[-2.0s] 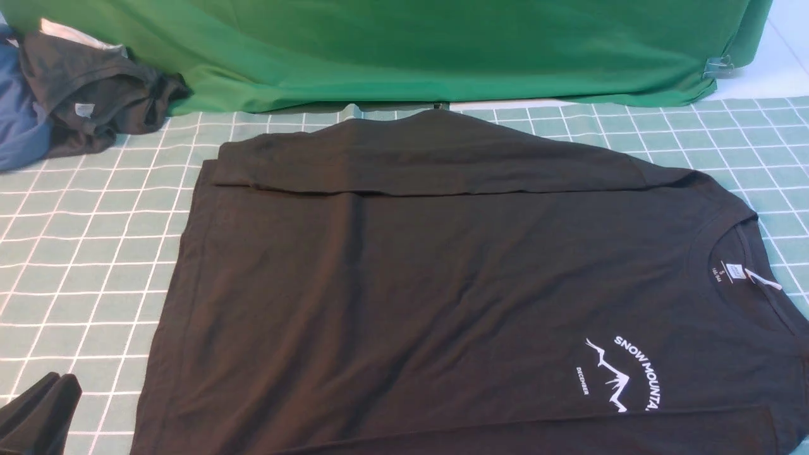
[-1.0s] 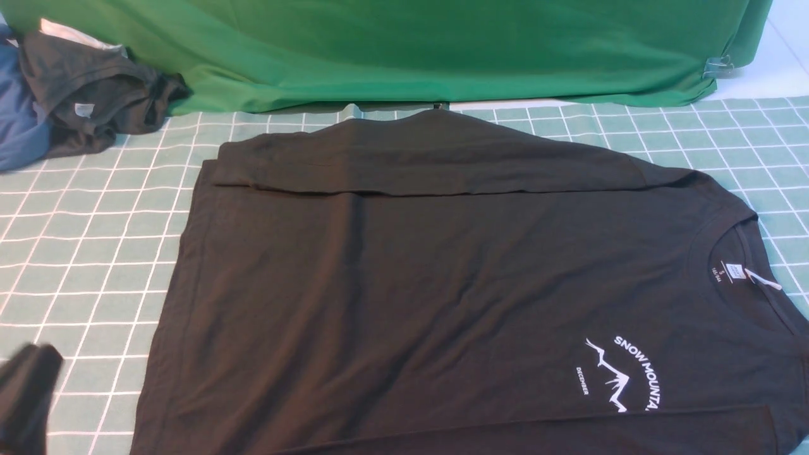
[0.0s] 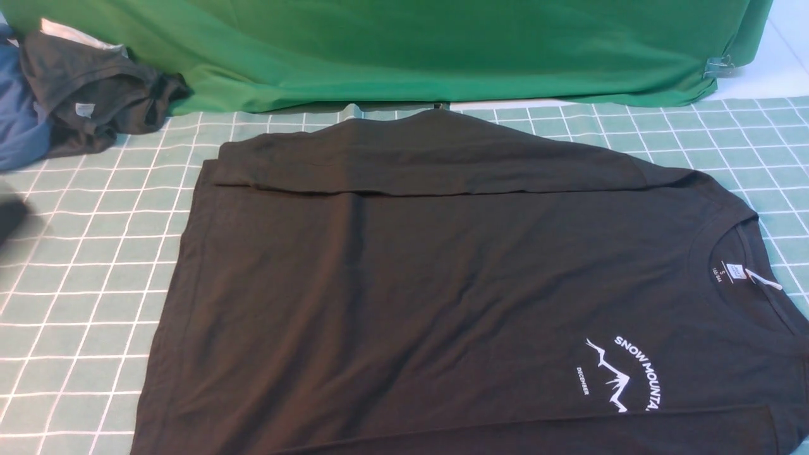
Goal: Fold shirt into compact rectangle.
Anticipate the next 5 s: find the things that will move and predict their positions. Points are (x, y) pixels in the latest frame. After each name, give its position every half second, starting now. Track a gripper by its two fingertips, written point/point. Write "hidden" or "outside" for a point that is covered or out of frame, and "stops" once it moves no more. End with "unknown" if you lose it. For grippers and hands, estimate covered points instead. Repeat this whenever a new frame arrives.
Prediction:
robot's left gripper: (27, 224)/(28, 223) outside outside outside outside outside (166, 274)/(167, 274) (169, 246)/(170, 246) (176, 226)/(178, 226) (155, 200)/(198, 207) (193, 160)/(235, 153)
robot's right gripper: outside outside (754, 247)/(757, 246) (744, 243)/(748, 241) (744, 243)/(748, 241) (743, 243)/(749, 240) (743, 238)/(749, 235) stops

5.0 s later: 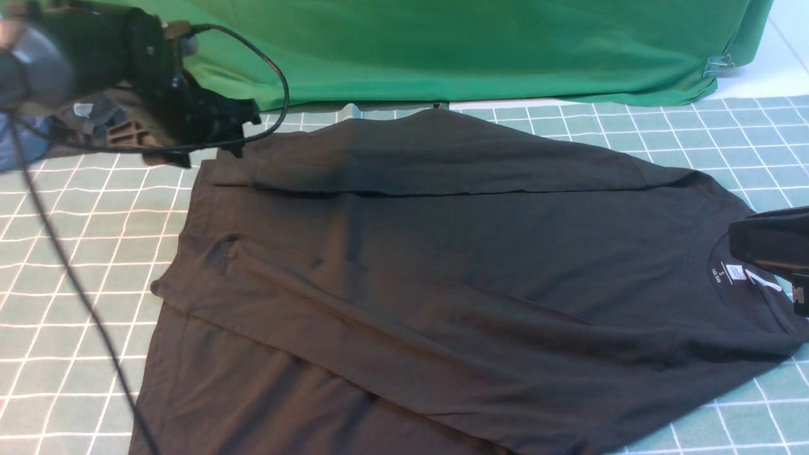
robot's left gripper: (193, 160)/(235, 153) (212, 171)/(248, 164) (223, 176)/(242, 173) (224, 143)/(226, 143) (185, 157)/(187, 157) (154, 288)/(156, 288) (168, 335)/(189, 329) outside/(183, 441) outside outside outside
robot's right gripper: (740, 239)/(751, 234) (740, 250)/(752, 245) (740, 251)/(752, 245) (742, 254)/(755, 247) (800, 215)/outside (794, 206)/outside (794, 205)/outside (794, 206)/outside (792, 189)/(808, 182) (779, 201)/(797, 194) (787, 213)/(806, 205)

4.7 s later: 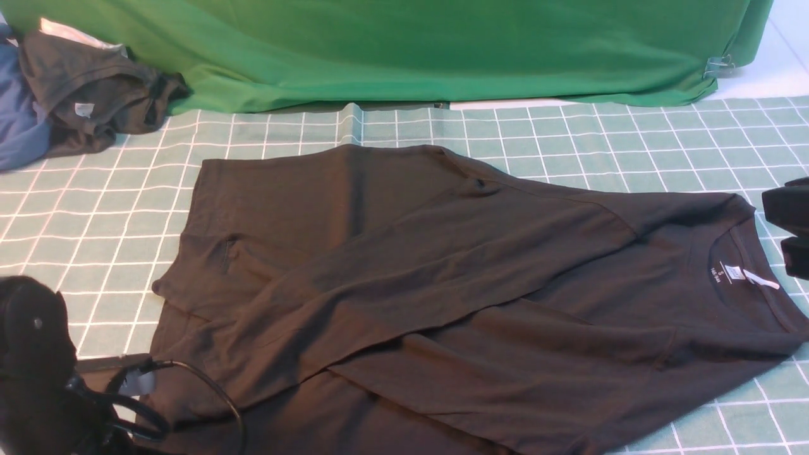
dark long-sleeve shirt: (437, 317) (436, 317) (435, 317) (435, 317) (434, 316) (441, 296) (453, 263) (443, 227) (447, 219) stops
robot's left gripper: outside outside (70, 453)/(71, 453) (73, 451)/(74, 451) (99, 442)/(100, 442) (102, 317)/(103, 317) (163, 196)/(164, 196) (181, 127)/(182, 127) (181, 124)/(185, 122) (173, 98)/(199, 87) (366, 188)/(366, 188)
robot's right gripper: (778, 204)/(796, 196) (799, 231)/outside (651, 377)/(658, 370) outside/(587, 415) (568, 446)/(570, 443) (587, 378)/(589, 375) (578, 230)/(580, 228) (522, 153)/(524, 151) (504, 143)/(508, 139) (516, 90)/(535, 77) (558, 57)/(560, 56)

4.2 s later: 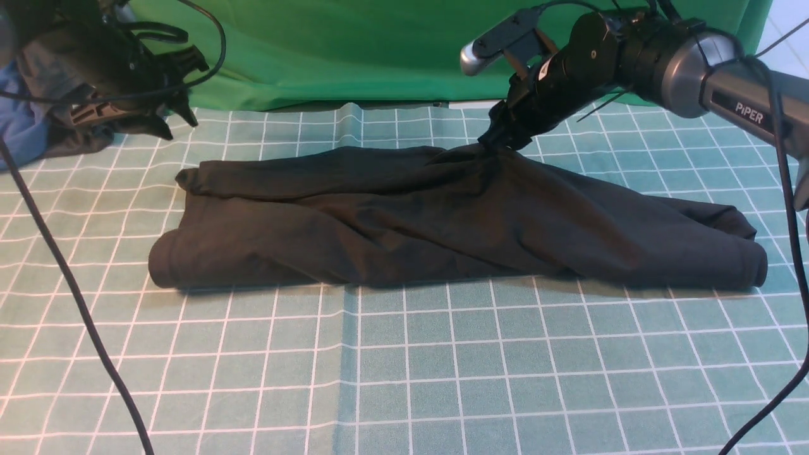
robot's left gripper: (174, 132)/(192, 123) (270, 117)/(274, 116) (367, 202)/(368, 202) (316, 109)/(316, 109) (297, 141)/(298, 140) (237, 274)/(238, 274) (224, 307)/(225, 307) (222, 306)/(224, 306) (253, 270)/(254, 270) (272, 261)/(274, 261) (274, 257)/(275, 257)
robot's right gripper: (494, 137)/(511, 124) (548, 47)/(551, 44) (558, 60)/(560, 59) (562, 73)/(564, 72) (557, 96)/(565, 92) (513, 165)/(537, 151) (523, 155)/(525, 153) (549, 121)/(570, 109) (700, 129)/(735, 121) (668, 216)/(697, 211) (679, 212)/(681, 211)

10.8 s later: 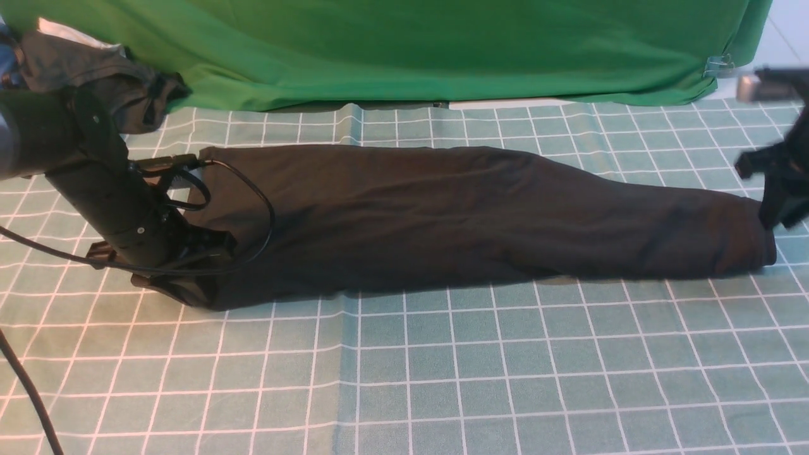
dark long-sleeve shirt: (449, 222) (447, 244) (445, 265) (443, 286) (440, 296) (436, 296) (436, 296) (454, 286) (474, 276) (462, 270) (403, 277)
robot's left gripper: (196, 300)/(207, 299) (196, 300)/(206, 300) (182, 295)/(193, 295) (145, 357)/(157, 357) (111, 354)/(150, 354) (123, 267)/(137, 266) (94, 254)/(95, 253) (11, 235)/(13, 235) (0, 236)/(2, 236) (11, 230)/(13, 230) (28, 227)/(30, 227)
robot's right gripper: (765, 220)/(780, 219) (729, 243)/(774, 245) (776, 234)/(779, 234) (795, 336)/(800, 336) (781, 319)/outside (764, 289)/outside (735, 312)/(767, 310) (786, 312)/(794, 311) outside (569, 131)/(577, 131) (353, 204)/(361, 205)

